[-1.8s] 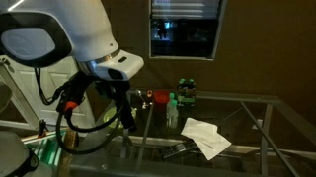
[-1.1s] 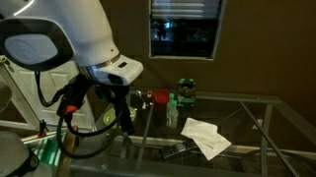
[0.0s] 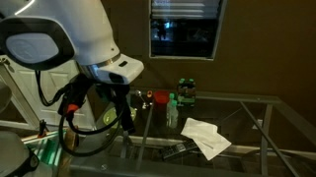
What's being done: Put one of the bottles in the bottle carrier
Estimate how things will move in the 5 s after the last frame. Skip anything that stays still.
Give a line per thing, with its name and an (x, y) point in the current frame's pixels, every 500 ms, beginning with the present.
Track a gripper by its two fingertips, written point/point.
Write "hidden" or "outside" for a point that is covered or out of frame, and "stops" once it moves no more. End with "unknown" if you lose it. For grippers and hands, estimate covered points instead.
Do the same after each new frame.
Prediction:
gripper: (133, 132)/(128, 113) (133, 117)/(125, 104) (142, 103)/(128, 96) (157, 94)/(142, 90) (167, 93)/(151, 90) (172, 94)/(157, 91) (172, 95)/(157, 91) (175, 93)/(160, 90) (178, 94)/(163, 92) (176, 98)/(167, 96) (177, 98)/(168, 96)

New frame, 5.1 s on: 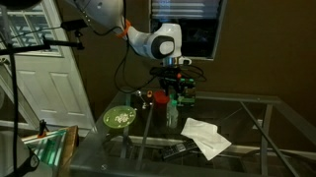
clear bottle with green cap: (171, 108) (170, 107) (170, 107) (171, 103) (174, 89) (178, 80) (182, 80) (183, 86) (183, 90) (183, 94) (184, 96)
gripper: (177, 98)/(168, 96) (177, 99)/(168, 96) (173, 98)/(168, 96) (173, 98)/(169, 96) (176, 82)/(171, 80) (179, 68)/(175, 67) (184, 70)/(180, 69) (185, 76)/(181, 75) (185, 81)/(181, 80) (185, 86)/(182, 85) (185, 89)/(182, 88)

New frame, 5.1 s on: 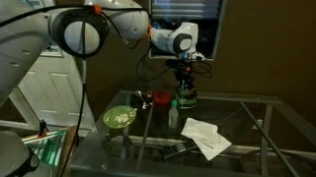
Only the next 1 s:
gripper: (185, 89)/(182, 88) (189, 84)/(180, 81) (192, 69)/(179, 65)

